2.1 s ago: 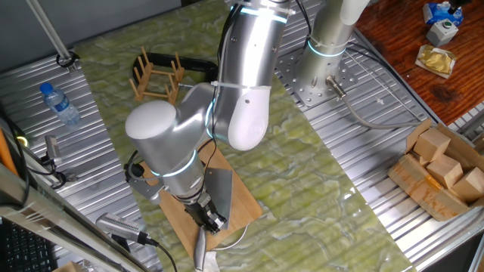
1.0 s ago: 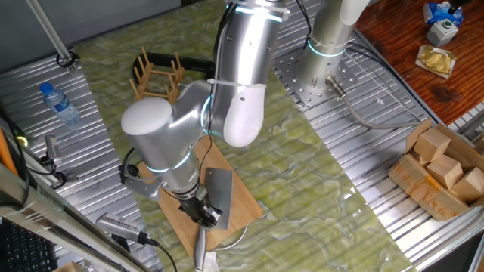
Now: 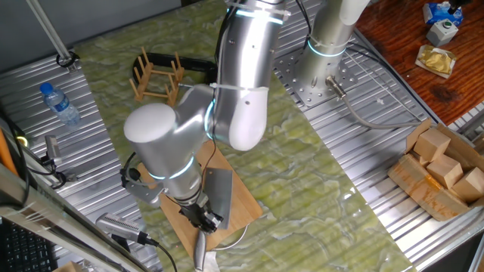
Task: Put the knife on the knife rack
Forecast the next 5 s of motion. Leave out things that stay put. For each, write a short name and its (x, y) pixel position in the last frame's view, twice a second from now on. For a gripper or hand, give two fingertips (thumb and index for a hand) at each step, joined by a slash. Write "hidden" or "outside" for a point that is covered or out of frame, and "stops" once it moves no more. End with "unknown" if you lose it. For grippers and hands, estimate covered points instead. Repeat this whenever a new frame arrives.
steel cleaver knife: (214, 212) (212, 210) (210, 209) (208, 207) (208, 207) (208, 207) (208, 206) (206, 205) (206, 204) stops
gripper: (216, 231)/(216, 231) (213, 228)/(213, 228) (211, 225)/(211, 225) (208, 220)/(208, 220) (208, 221)/(208, 221) (207, 224)/(207, 224) (205, 223)/(205, 223) (203, 219)/(203, 219) (203, 216)/(203, 216) (202, 223)/(202, 223) (200, 218)/(200, 218)

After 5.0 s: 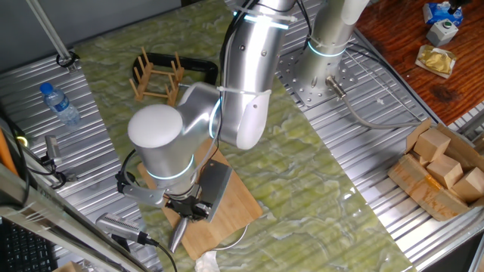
steel cleaver knife: (204, 201) (203, 197) (202, 193) (201, 192) (201, 191) (201, 191) (202, 187) (204, 182) (205, 178) (206, 175) (208, 172)
gripper: (200, 218)/(200, 218) (198, 214)/(198, 214) (197, 209)/(197, 209) (196, 205)/(196, 205) (196, 208)/(196, 208) (195, 209)/(195, 209) (194, 204)/(194, 204) (197, 198)/(197, 198) (198, 193)/(198, 193) (200, 189)/(200, 189) (202, 185)/(202, 185)

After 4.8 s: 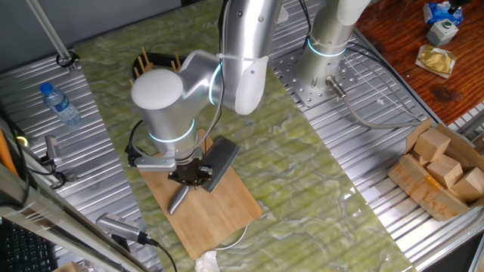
steel cleaver knife: (207, 172) (209, 170) (209, 168) (210, 167) (210, 166) (210, 166) (210, 166) (211, 164) (212, 163) stops
gripper: (201, 187)/(201, 187) (204, 183)/(204, 183) (206, 181)/(206, 181) (208, 178)/(208, 178) (209, 177)/(209, 177) (206, 184)/(206, 184) (209, 181)/(209, 181) (210, 180)/(210, 180) (213, 177)/(213, 177) (214, 175)/(214, 175) (213, 170)/(213, 170)

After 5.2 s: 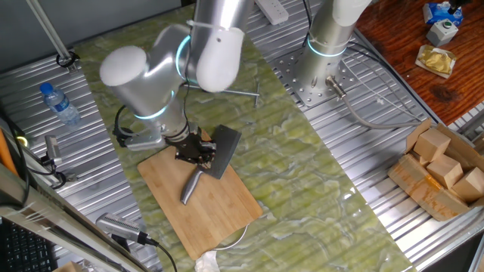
blue plastic packet: (442, 14) (442, 14) (442, 14) (461, 26) hidden hidden hidden hidden hidden hidden hidden
small white drink carton: (442, 32) (442, 32) (442, 32) (448, 21) hidden hidden hidden hidden hidden hidden hidden
gold foil wrapper: (436, 60) (436, 60) (436, 60) (436, 60) (439, 63) (454, 73) hidden hidden hidden hidden hidden
human hand: outside outside (440, 24)/(439, 35) (440, 11)/(436, 20) outside (437, 54)/(436, 66) outside outside outside outside outside
gripper: (213, 166)/(213, 166) (215, 160)/(215, 160) (215, 162)/(215, 162) (216, 163)/(216, 163) (219, 171)/(219, 171) (219, 171)/(219, 171) (218, 168)/(218, 168) (215, 149)/(215, 149) (214, 139)/(214, 139) stops

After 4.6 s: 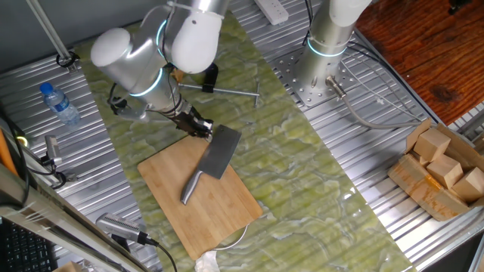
gripper: (214, 139)/(214, 139) (214, 139)/(214, 139) (214, 130)/(211, 130) (218, 127)/(210, 127) (222, 127)/(217, 127) (225, 127)/(218, 128) (226, 129)/(219, 129) (227, 129)/(219, 130) (228, 130)/(221, 131) (230, 132)/(222, 132) (231, 135)/(225, 135)

